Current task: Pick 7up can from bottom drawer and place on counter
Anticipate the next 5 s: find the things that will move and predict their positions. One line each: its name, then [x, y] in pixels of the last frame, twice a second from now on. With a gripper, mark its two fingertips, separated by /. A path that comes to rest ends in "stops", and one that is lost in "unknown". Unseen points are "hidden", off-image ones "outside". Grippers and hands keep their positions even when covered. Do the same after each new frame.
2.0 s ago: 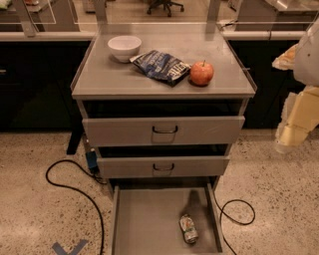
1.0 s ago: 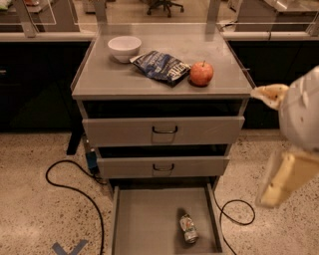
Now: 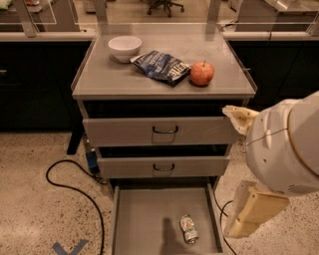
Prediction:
robot gripper: [230, 236]/[224, 110] [203, 230]/[201, 143] [195, 226]/[195, 152] [197, 219]/[199, 153] [209, 200]/[215, 149] [212, 195]/[221, 148] [213, 194]/[221, 147] [222, 195]/[223, 147] [224, 198]/[223, 149] [219, 217]/[219, 168] [213, 235]/[212, 188]

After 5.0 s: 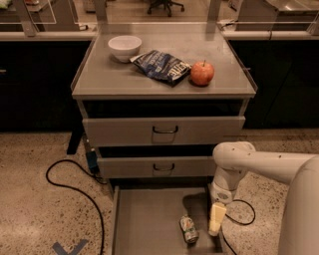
robot gripper: [213, 235]/[212, 188] [209, 241]/[208, 195] [205, 248]/[204, 202] [204, 244]/[205, 200] [201, 236]/[201, 195] [198, 230]/[198, 191] [201, 229]/[200, 192] [213, 243]/[215, 205] [222, 253]/[229, 220] [215, 253]/[220, 215] [208, 252]/[210, 212]

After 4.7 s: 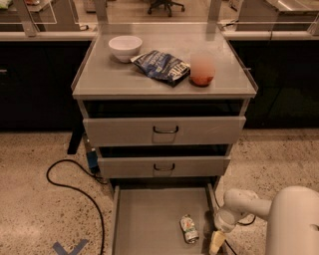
crumpled 7up can: [189, 229] [189, 229] [189, 229] [189, 230] [189, 230] [189, 232] [189, 230] [188, 230] [188, 229] [190, 224] [193, 215]
robot gripper: [212, 253]/[216, 213] [206, 252]/[207, 211] [200, 249]/[198, 209] [192, 242]/[191, 205] [192, 246]/[190, 210] [192, 250]/[190, 216] [191, 247]/[190, 219] [190, 245]/[190, 222] [191, 244]/[190, 222] [193, 240]/[192, 217] [199, 231]/[196, 207]

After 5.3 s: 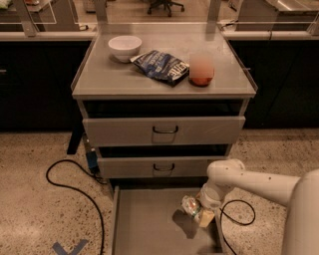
crumpled 7up can: [194, 209] [194, 188] [193, 178] [193, 177] [195, 175] [197, 171] [197, 166] [188, 124] [173, 76] [171, 77] [159, 69]
robot gripper: [203, 226]/[198, 200] [207, 203]/[200, 177] [208, 192]/[201, 167] [209, 192]/[201, 166] [215, 194]/[206, 160] [220, 192]/[209, 154] [221, 186]/[207, 148] [214, 143]/[199, 107] [201, 96]/[186, 57] [199, 95]/[183, 56] [185, 83]/[168, 48]

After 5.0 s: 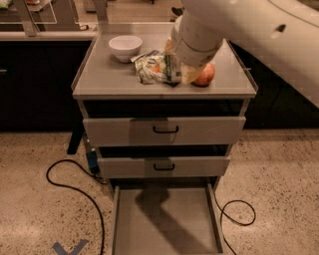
crumpled 7up can: [159, 69] [142, 57] [139, 51] [137, 53] [126, 62] [119, 72] [120, 79] [142, 67] [149, 65] [151, 66] [153, 68]
robot gripper: [185, 83]/[168, 48] [169, 67]/[149, 35] [166, 61]/[146, 29] [162, 62]/[142, 33] [150, 70]/[130, 44] [141, 79]/[122, 56] [140, 86]/[122, 64] [162, 73]/[145, 53] [169, 70]/[152, 50] [171, 71]/[153, 50] [173, 73]/[154, 50]

